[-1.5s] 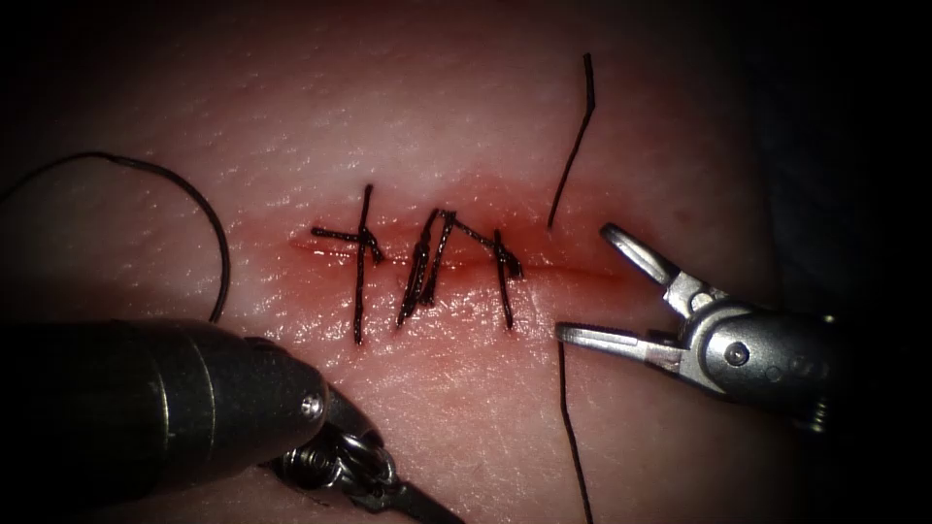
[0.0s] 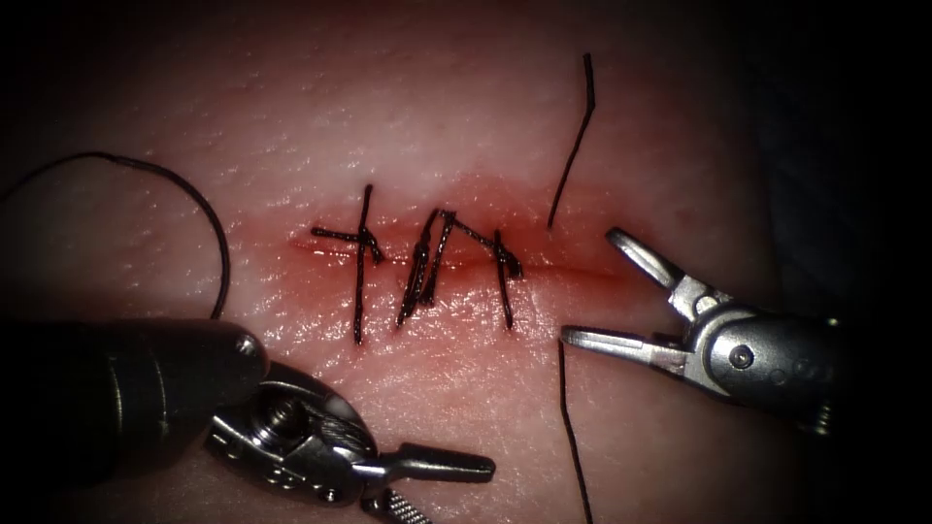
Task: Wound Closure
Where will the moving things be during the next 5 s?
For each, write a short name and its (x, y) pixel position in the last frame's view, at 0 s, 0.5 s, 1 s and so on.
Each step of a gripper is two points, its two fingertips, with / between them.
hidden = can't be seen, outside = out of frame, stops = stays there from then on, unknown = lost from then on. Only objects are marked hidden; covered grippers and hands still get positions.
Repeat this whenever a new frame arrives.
left gripper: (492, 469)/(443, 522) (510, 458)/(463, 522) (527, 447)/(484, 522) (574, 448)/(539, 522) (624, 462)/(605, 522) (629, 494)/(623, 514) (626, 467)/(617, 492) (631, 431)/(624, 455) (633, 416)/(626, 440) (633, 417)/(625, 440) (636, 383)/(603, 483)
right gripper: (610, 233)/(562, 335) (614, 240)/(568, 341) (617, 246)/(573, 348) (640, 252)/(597, 353) (677, 257)/(633, 356) (689, 266)/(647, 364) (637, 290)/(603, 388) (597, 293)/(569, 392) (558, 295)/(536, 393) (532, 327)/(524, 376) (535, 334)/(535, 351)

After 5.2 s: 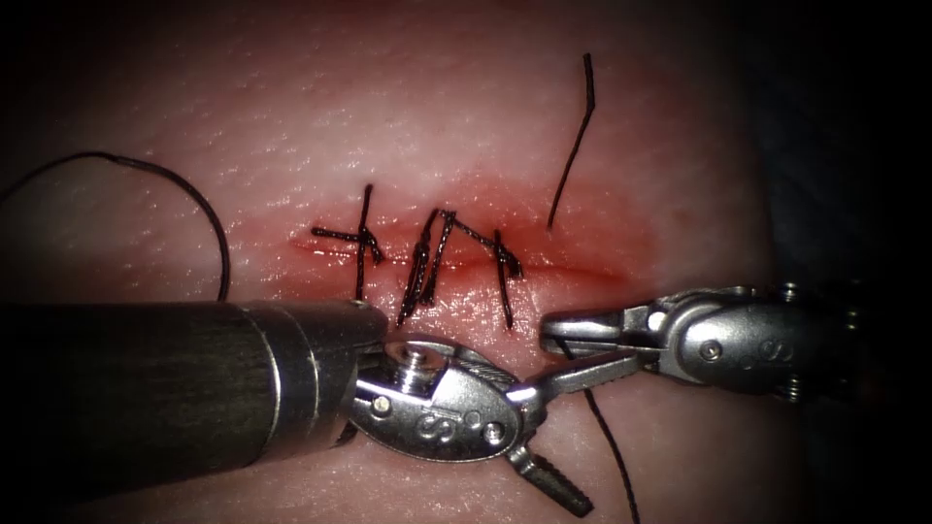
black suture thread: (561, 341) (560, 336) (559, 331) (558, 327) (551, 319) (545, 313) (545, 311) (547, 313) (557, 315) (567, 303) (573, 290)
left gripper: (638, 360)/(588, 511) (649, 409)/(614, 514) (661, 458)/(640, 517) (662, 497)/(653, 519) (630, 468)/(621, 493) (627, 431)/(618, 457) (636, 414)/(623, 451) (641, 405)/(624, 460) (644, 386)/(614, 469) (652, 371)/(594, 502) (672, 387)/(602, 522)
right gripper: (542, 325)/(542, 342) (537, 310)/(537, 327) (532, 295)/(532, 312) (531, 282)/(530, 298) (554, 250)/(545, 317) (548, 256)/(542, 357) (533, 271)/(527, 370) (524, 280)/(515, 360) (514, 319)/(514, 341) (524, 284)/(523, 304) (520, 229)/(519, 248)

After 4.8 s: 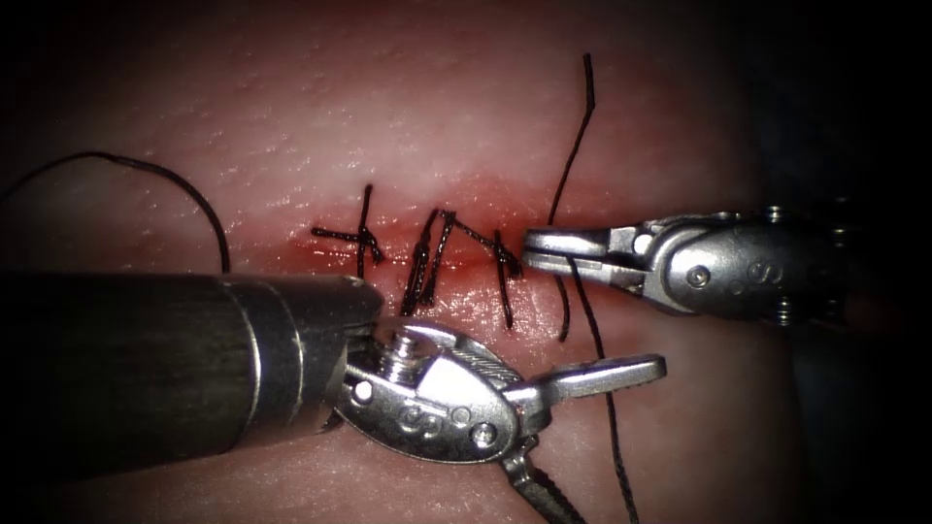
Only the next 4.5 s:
black suture thread: (577, 291) (569, 288) (560, 286) (555, 284) (548, 284) (519, 275) (477, 259) (451, 250) (440, 259) (441, 233)
left gripper: (664, 365)/(588, 522) (685, 418)/(623, 522) (706, 471)/(658, 522) (714, 522)/(696, 522) (669, 522)/(655, 522) (580, 522)/(568, 522) (452, 478)/(443, 496) (342, 396)/(335, 425) (293, 346)/(288, 374) (282, 338)/(278, 365)
right gripper: (526, 237)/(524, 256) (511, 218)/(510, 236) (496, 198)/(496, 216) (485, 186)/(485, 204) (485, 193)/(485, 210) (502, 216)/(502, 233) (522, 258)/(522, 276) (532, 309)/(532, 327) (536, 341)/(536, 361) (593, 258)/(578, 365)

